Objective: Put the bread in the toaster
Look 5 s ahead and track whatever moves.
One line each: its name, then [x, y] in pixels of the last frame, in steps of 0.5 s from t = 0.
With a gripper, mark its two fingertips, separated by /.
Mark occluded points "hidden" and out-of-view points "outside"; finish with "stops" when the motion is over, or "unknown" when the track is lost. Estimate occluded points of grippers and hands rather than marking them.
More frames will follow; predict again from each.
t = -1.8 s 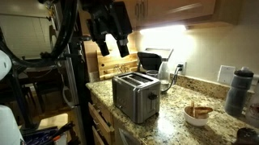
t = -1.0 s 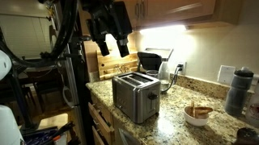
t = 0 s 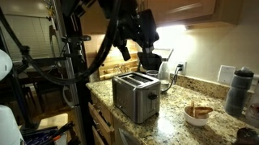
gripper: [149, 61]/[128, 59] [179, 76]/[153, 70] [196, 83]/[166, 77] [193, 79]/[164, 75] [199, 75]/[171, 72] [228, 87]/[196, 81] [232, 93]/[202, 85] [234, 98]/[208, 88] [226, 97]/[207, 87] [215, 94]/[201, 84] [213, 102]/[200, 91]

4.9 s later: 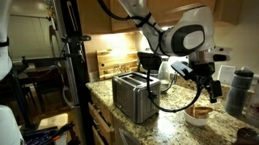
bread slice: [201, 112] [201, 112] [201, 113] [201, 113] [201, 113] [201, 113] [201, 114] [201, 114] [200, 115] [205, 110] [208, 99]
gripper: [213, 102]/[200, 91] [212, 106]/[200, 94] [210, 112]/[199, 100] [206, 113]/[200, 107] [206, 113]/[200, 107] [209, 116]/[199, 104] [213, 117]/[202, 104] [212, 118]/[204, 109] [210, 117]/[207, 114] [217, 108]/[215, 106] [227, 96]/[224, 94]

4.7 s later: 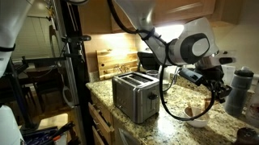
bread slice: [208, 107] [208, 93] [208, 79] [206, 65] [186, 59] [171, 58] [159, 60] [151, 62] [147, 64] [143, 67] [140, 70]
gripper: [222, 102]/[219, 101] [233, 88]/[230, 87] [233, 70]/[229, 70] [220, 57]/[216, 57] [198, 51]/[195, 50] [185, 48]/[181, 48] [169, 52]/[167, 52] [160, 54]/[157, 53] [156, 56]/[153, 55] [152, 60]/[149, 59] [148, 62]/[146, 62]

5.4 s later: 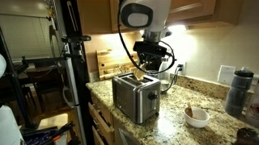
bread slice: [140, 73] [142, 76] [142, 79] [142, 81] [141, 83] stops
gripper: [148, 65]/[146, 65] [150, 68]/[148, 68] [153, 69]/[148, 67] [160, 66]/[148, 63] [173, 63]/[156, 61] [184, 65]/[165, 63] [198, 73]/[175, 71] [201, 87]/[179, 83] [201, 93]/[180, 90] [201, 93]/[180, 89] [200, 99]/[179, 95]

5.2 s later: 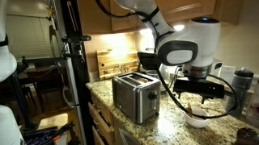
bread slice: [190, 112] [190, 112] [190, 112] [191, 111] [197, 107] [201, 104] [201, 98] [196, 89] [190, 79] [180, 70] [169, 66]
gripper: [201, 102]/[180, 98] [202, 106]/[181, 101] [201, 107]/[182, 103] [196, 107]/[186, 105] [199, 103]/[196, 103] [205, 102]/[201, 102] [207, 93]/[204, 93] [203, 83]/[199, 82] [194, 73]/[191, 73] [184, 64]/[181, 64] [172, 61]/[169, 61]

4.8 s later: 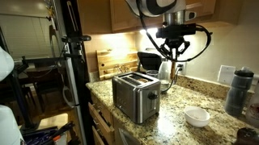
bread slice: [173, 67] [164, 65] [155, 64] [148, 65] [141, 67] [135, 69] [133, 72] [134, 76] [134, 79] [132, 87] [132, 87]
gripper: [176, 61]/[173, 61] [166, 60]/[163, 60] [156, 59]/[153, 59] [146, 61]/[144, 61] [138, 58]/[136, 58] [134, 62]/[132, 62] [132, 66]/[129, 66] [132, 68]/[130, 68] [132, 71]/[130, 71] [134, 72]/[128, 72] [139, 70]/[128, 70]

